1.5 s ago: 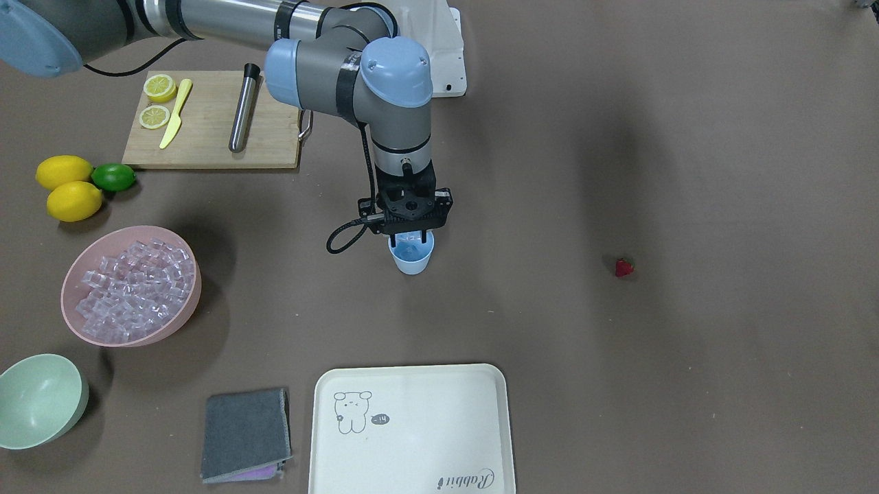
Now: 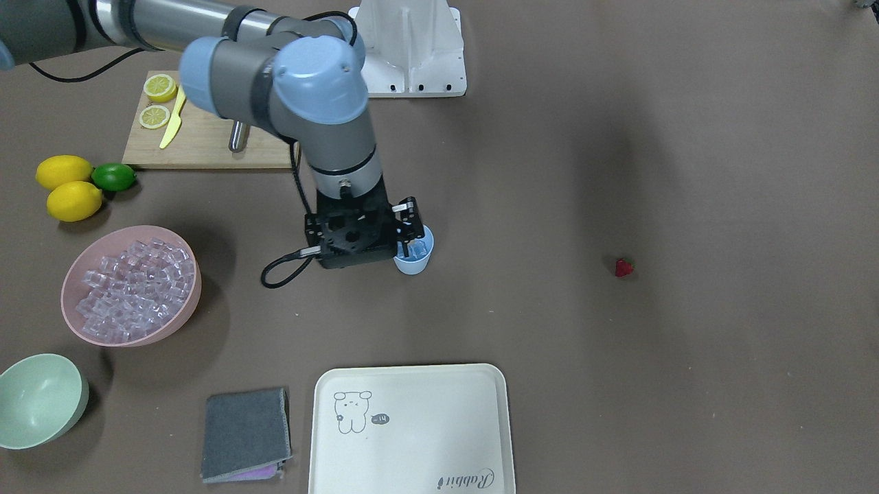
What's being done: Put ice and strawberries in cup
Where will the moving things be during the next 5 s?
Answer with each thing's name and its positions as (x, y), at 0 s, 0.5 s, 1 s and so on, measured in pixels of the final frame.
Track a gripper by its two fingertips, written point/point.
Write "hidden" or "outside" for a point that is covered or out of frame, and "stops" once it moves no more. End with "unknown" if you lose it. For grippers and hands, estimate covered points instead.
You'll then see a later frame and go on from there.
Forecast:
red strawberry: (624, 268) (624, 268) (624, 268) (624, 268) (624, 268) (624, 268) (624, 268) (623, 268) (622, 268) (621, 269) (593, 259)
right gripper: outside outside (754, 226)/(813, 246) (715, 231)/(774, 251) (646, 240)/(705, 260) (626, 258)/(681, 276) (615, 266)/(665, 283) (609, 266)/(653, 282) (610, 267)/(643, 279) (612, 268)/(633, 276) (584, 260)/(600, 265)

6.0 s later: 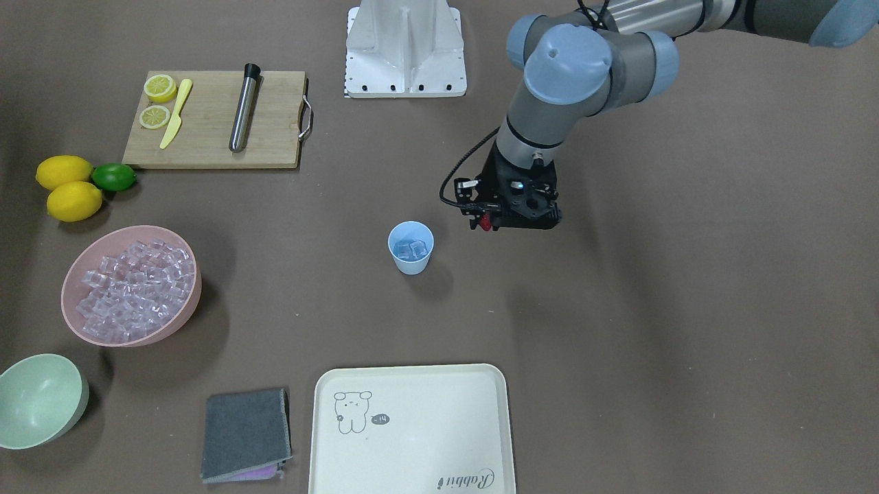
red strawberry: (485, 222) (438, 228) (410, 232) (411, 233) (412, 234) (413, 239) (414, 246) (415, 253) stops
right gripper: (474, 226)/(494, 228) (427, 233)/(448, 234) (398, 237)/(420, 237) (398, 237)/(422, 237) (397, 236)/(424, 236) (476, 246)/(513, 248) (597, 261)/(647, 266) (718, 276)/(782, 284) outside outside outside

